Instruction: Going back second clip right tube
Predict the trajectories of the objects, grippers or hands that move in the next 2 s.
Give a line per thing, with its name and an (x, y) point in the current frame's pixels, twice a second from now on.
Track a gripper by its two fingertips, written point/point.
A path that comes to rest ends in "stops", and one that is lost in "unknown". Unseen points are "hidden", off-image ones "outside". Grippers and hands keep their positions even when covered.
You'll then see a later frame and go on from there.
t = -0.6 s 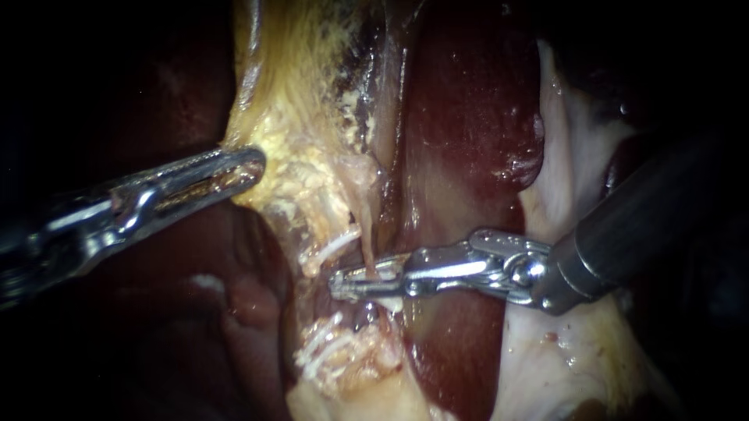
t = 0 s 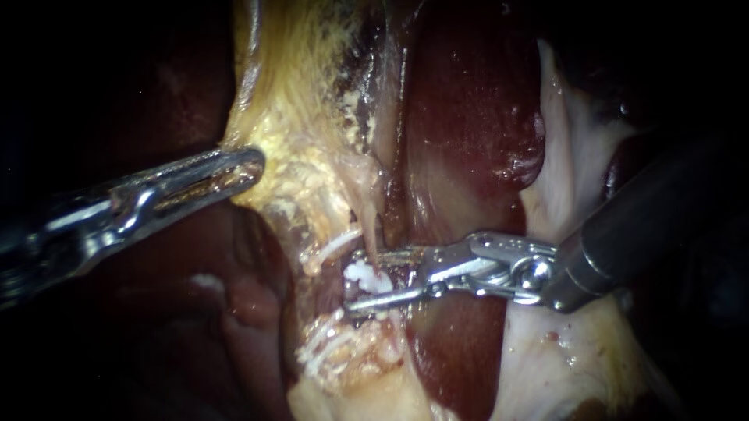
white surgical clip: (367, 277) (368, 281) (369, 285) (373, 287) (387, 289)
yellowish gallbladder: (310, 112) (309, 112) (309, 112) (320, 111) (350, 110)
left gripper: (261, 156)/(258, 174) (260, 156)/(256, 175) (260, 156)/(256, 175) (279, 154)/(276, 173) (338, 150)/(335, 168)
right gripper: (373, 257)/(346, 311) (401, 235)/(393, 299) (432, 211)/(439, 283) (465, 186)/(473, 262) (460, 193)/(469, 270)

